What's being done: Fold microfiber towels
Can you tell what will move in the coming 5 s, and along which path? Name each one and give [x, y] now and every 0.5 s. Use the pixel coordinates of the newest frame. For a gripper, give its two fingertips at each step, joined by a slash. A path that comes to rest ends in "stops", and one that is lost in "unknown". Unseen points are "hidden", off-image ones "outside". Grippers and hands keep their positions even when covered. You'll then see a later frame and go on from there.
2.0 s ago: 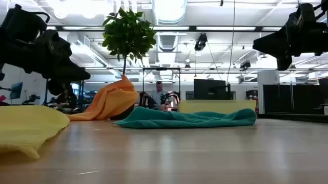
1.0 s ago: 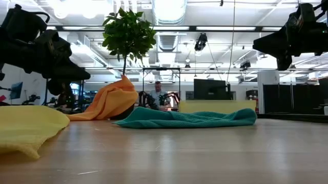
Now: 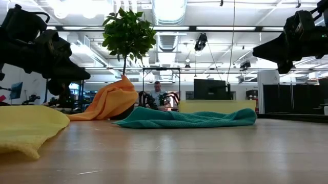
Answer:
robot's left gripper: [87, 86]/[87, 86] [94, 70]/[94, 70] [91, 14]/[91, 14] outside outside outside [104, 4]/[104, 4] [113, 57]/[113, 57] [120, 109]/[123, 105] [125, 125]/[128, 122] [125, 125]/[125, 125]
robot's right gripper: [253, 51]/[253, 54] [254, 31]/[253, 35] outside outside outside outside outside outside outside outside outside

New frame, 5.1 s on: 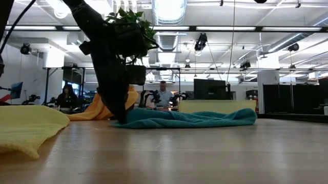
teal microfiber towel: [186, 119] [170, 105] [155, 77] [168, 68] [167, 69] [144, 83] [127, 93] [138, 84] [149, 75] [159, 68] [163, 67]
robot's left gripper: [123, 123]/[123, 123] [138, 60]/[138, 60] [160, 1]/[160, 1] outside outside [116, 6]/[116, 6] [130, 24]/[130, 24] [157, 5]/[157, 5] outside stops
robot's right gripper: outside outside outside outside outside outside outside outside/[186, 1] outside/[174, 6] [163, 8]/[165, 14] [170, 27]/[171, 30]

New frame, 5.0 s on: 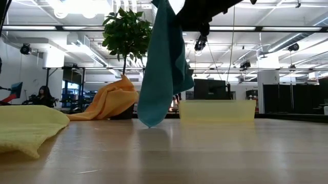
teal microfiber towel: [163, 67] [161, 67] [163, 67] [176, 68] [189, 66] [193, 63] [183, 69] [186, 82] [196, 91] [207, 100] [215, 111]
robot's left gripper: outside outside outside [149, 11]/[149, 11] [136, 6]/[136, 6] [137, 11]/[137, 11] [143, 24]/[143, 24] [133, 57]/[133, 57] [128, 62]/[128, 62] [127, 70]/[127, 70] [116, 88]/[116, 88]
robot's right gripper: [170, 27]/[171, 30] [177, 46]/[179, 47] [185, 60]/[186, 61] [211, 48]/[211, 48] [234, 4]/[234, 4] [231, 8]/[231, 8] [219, 28]/[219, 28] [232, 57]/[232, 57] [253, 61]/[253, 61] [278, 69]/[278, 69] [324, 107]/[324, 107]

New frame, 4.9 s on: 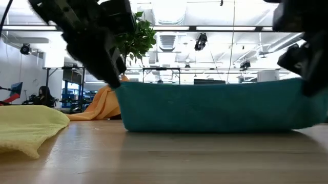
teal microfiber towel: [215, 107] [212, 126] [210, 133] [210, 133] [207, 131] [201, 129] [197, 128] stops
robot's left gripper: [117, 86]/[117, 86] [99, 85]/[93, 76] [157, 90]/[157, 88] [167, 124]/[167, 124] [158, 126]/[159, 126] [149, 124]/[149, 124] [153, 104]/[153, 104] [120, 62]/[120, 62] [79, 77]/[79, 77] [95, 120]/[75, 124] [111, 130]/[98, 134]
robot's right gripper: [309, 96]/[309, 96] outside [267, 85]/[267, 90] [250, 108]/[250, 108] [242, 123]/[242, 123] [231, 122]/[231, 122] [222, 93]/[222, 93] [262, 46]/[262, 47] [286, 70]/[286, 70] [282, 66]/[282, 66] [281, 62]/[281, 62]

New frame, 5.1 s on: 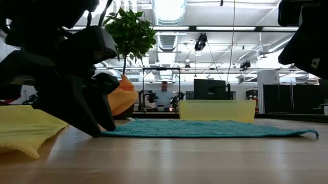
teal microfiber towel: [197, 128] [198, 129] [198, 129] [198, 129] [198, 129] [198, 125] [198, 121] [196, 120] [192, 120] [190, 120] [187, 119]
robot's left gripper: [111, 130]/[97, 134] [104, 139]/[99, 141] [105, 138]/[105, 138] [104, 137]/[104, 137] [104, 138]/[104, 138] [96, 117]/[96, 117] [65, 108]/[65, 108] [86, 104]/[86, 104] [101, 101]/[101, 101] [115, 102]/[115, 102] [119, 103]/[119, 103]
robot's right gripper: [281, 61]/[281, 61] [280, 59]/[280, 59] [299, 75]/[297, 77] [314, 117]/[299, 119] [316, 137]/[307, 136] [311, 117]/[310, 117] outside [287, 90]/[287, 90] [271, 99]/[270, 99] [249, 99]/[249, 99] [244, 104]/[244, 104]

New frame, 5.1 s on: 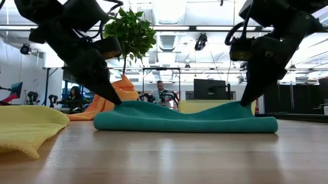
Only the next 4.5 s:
teal microfiber towel: [186, 119] [183, 118] [181, 120] [181, 123] [185, 124] [188, 125] [196, 126] [208, 128] [208, 128] [216, 127]
robot's left gripper: [120, 103]/[120, 103] [124, 103]/[124, 103] [125, 103]/[125, 103] [126, 100]/[127, 101] [122, 106]/[123, 105] [127, 126]/[128, 126] [139, 116]/[139, 116] [143, 104]/[143, 104] [121, 100]/[121, 100] [118, 98]/[118, 98]
robot's right gripper: [242, 105]/[242, 105] [240, 108]/[240, 108] [238, 109]/[238, 109] [234, 108]/[235, 109] [231, 104]/[231, 105] [230, 125]/[230, 125] [256, 127]/[256, 127] [212, 89]/[212, 89] [168, 108]/[168, 108] [180, 123]/[180, 123]

